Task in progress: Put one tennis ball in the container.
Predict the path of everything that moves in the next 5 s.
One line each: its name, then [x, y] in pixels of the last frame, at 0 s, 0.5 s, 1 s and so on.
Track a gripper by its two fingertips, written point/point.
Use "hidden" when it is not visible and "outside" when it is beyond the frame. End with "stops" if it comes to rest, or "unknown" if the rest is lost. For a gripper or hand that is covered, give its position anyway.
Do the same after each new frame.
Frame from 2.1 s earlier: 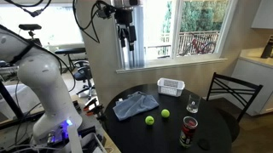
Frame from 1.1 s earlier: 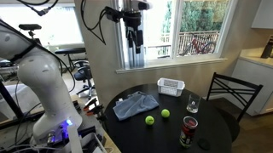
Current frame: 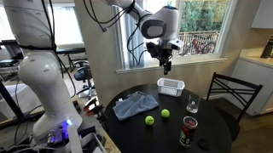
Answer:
gripper: [165, 74]/[161, 66] [168, 80]/[164, 72] [168, 80]/[164, 72] [167, 80]/[163, 73] [167, 92]/[165, 85] [170, 105]/[169, 98] [171, 109]/[169, 101] [170, 113]/[167, 106] [169, 112]/[167, 104] [166, 114]/[164, 107] [167, 114]/[165, 109]

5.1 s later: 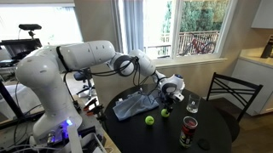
yellow-green tennis ball: [165, 113] [165, 112] [165, 112] [165, 112] [165, 113] [165, 113] [165, 113] [165, 113] [166, 113] [167, 112] [171, 109]
gripper: [167, 114]/[165, 109] [167, 111]/[166, 109] [167, 107]/[167, 107] [167, 108]/[166, 107] [167, 115]/[164, 109] [167, 116]/[164, 109] [168, 116]/[165, 108] [167, 114]/[165, 107] [166, 117]/[164, 112] [167, 116]/[165, 111] [171, 113]/[169, 108]

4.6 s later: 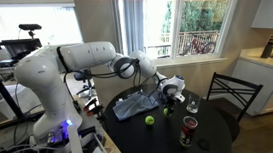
yellow-green tennis ball: [168, 112] [172, 109] [177, 102] [179, 98] [178, 104] [180, 109] [184, 111] [188, 114] [188, 121] [188, 130] [187, 139]
gripper: [168, 115]/[166, 110] [172, 112]/[170, 107] [177, 105]/[174, 100] [180, 100]/[178, 95] [176, 107]/[175, 102] [178, 112]/[178, 108] [185, 116]/[185, 112] [187, 117]/[187, 112] [190, 119]/[189, 114] stops

